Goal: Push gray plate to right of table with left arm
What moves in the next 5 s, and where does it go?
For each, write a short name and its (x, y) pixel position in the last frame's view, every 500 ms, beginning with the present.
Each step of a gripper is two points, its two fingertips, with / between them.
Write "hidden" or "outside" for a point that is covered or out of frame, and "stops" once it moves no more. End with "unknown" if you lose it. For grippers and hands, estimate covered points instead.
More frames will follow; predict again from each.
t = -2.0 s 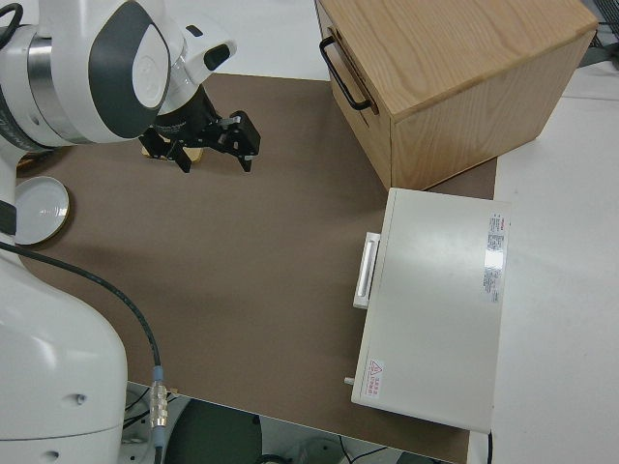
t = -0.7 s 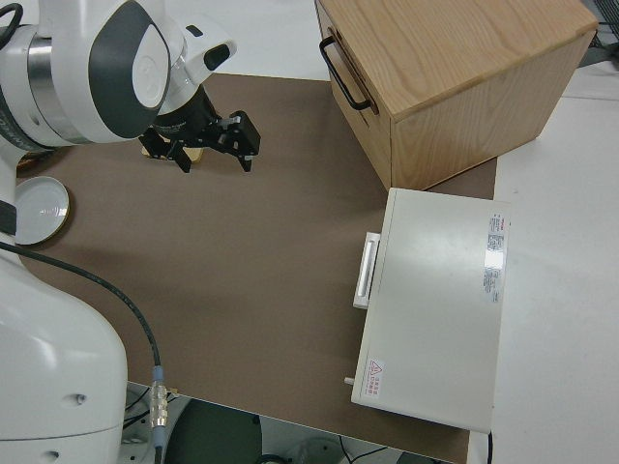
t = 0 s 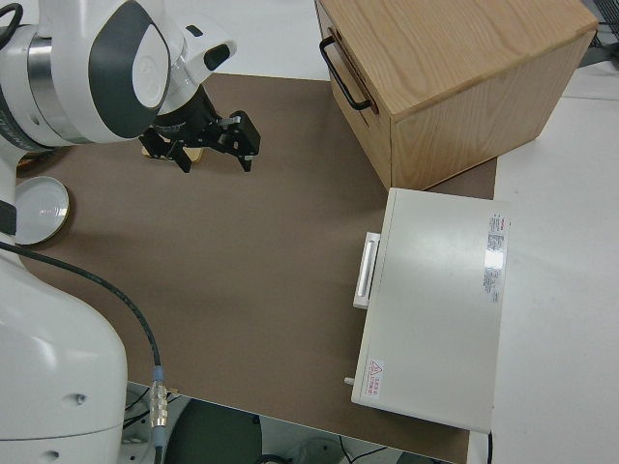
gray plate: (36, 211) (36, 211) (36, 211) (36, 211) (36, 211) (35, 210) (35, 211) (37, 214) (48, 220) (85, 235) (122, 250)
left gripper: outside outside outside outside outside (15, 207)/(7, 213) (9, 205)/(7, 212) (11, 207)/(9, 214) (21, 212)/(19, 220) (57, 227)/(55, 235) (92, 242)/(90, 250)

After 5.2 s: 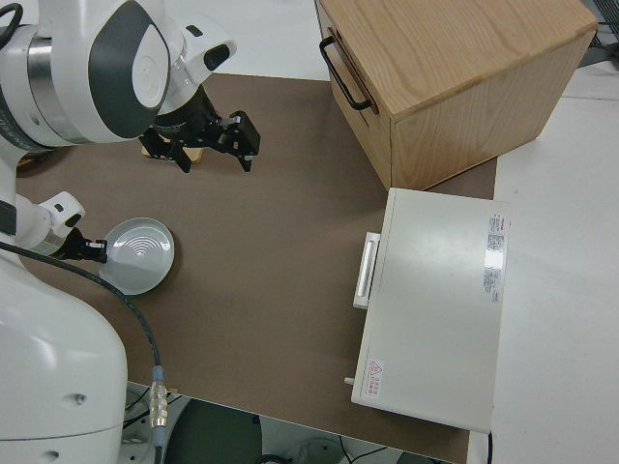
gray plate: (136, 256) (169, 276) (195, 287) (210, 291) stops
left gripper: (106, 248)/(104, 256) (140, 270)/(138, 278) (169, 282)/(165, 290) (188, 284)/(183, 292) (193, 279)/(188, 287) (197, 276)/(192, 284) outside outside outside outside outside

